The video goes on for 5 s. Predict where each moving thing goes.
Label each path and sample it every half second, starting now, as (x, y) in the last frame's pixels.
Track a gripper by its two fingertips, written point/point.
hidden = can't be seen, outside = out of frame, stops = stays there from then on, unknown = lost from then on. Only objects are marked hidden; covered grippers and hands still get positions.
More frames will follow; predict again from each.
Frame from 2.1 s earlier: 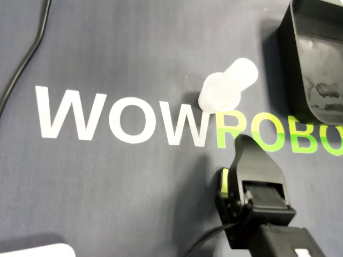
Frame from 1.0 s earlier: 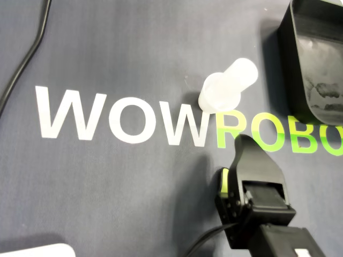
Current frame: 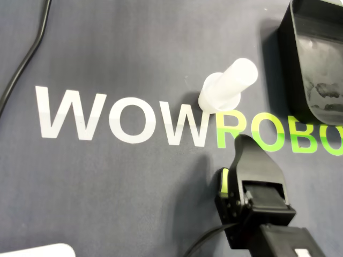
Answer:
black robot gripper: (242, 136)/(225, 169) (242, 136)/(225, 169) (242, 136)/(225, 169) (242, 136)/(225, 169) (246, 119)/(235, 150) (251, 103)/(244, 132) (255, 86)/(254, 114) (244, 92)/(279, 104) (250, 93)/(300, 102) (237, 84)/(285, 91) (225, 77)/(270, 83)

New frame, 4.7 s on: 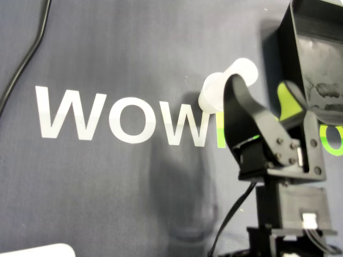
white plastic tube: (230, 82) (230, 82) (230, 82) (230, 82) (232, 82) (235, 78) (258, 57) (287, 34) hidden hidden hidden
black robot gripper: (235, 76)/(283, 82) (218, 79)/(262, 84) (212, 70)/(256, 75) (210, 63)/(250, 70) (216, 61)/(246, 69) (222, 54)/(247, 62) (254, 27)/(283, 32) (297, 0)/(330, 0) outside outside outside

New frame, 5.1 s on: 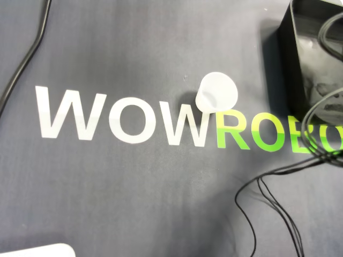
white plastic tube: hidden (308, 35) (289, 43) (261, 53) (244, 59) (235, 64) (230, 74) (227, 80) stops
black robot gripper: outside outside outside (244, 29)/(277, 35) (227, 33)/(256, 37) (220, 34)/(249, 39) outside outside outside (238, 134)/(226, 171) (238, 134)/(225, 170)

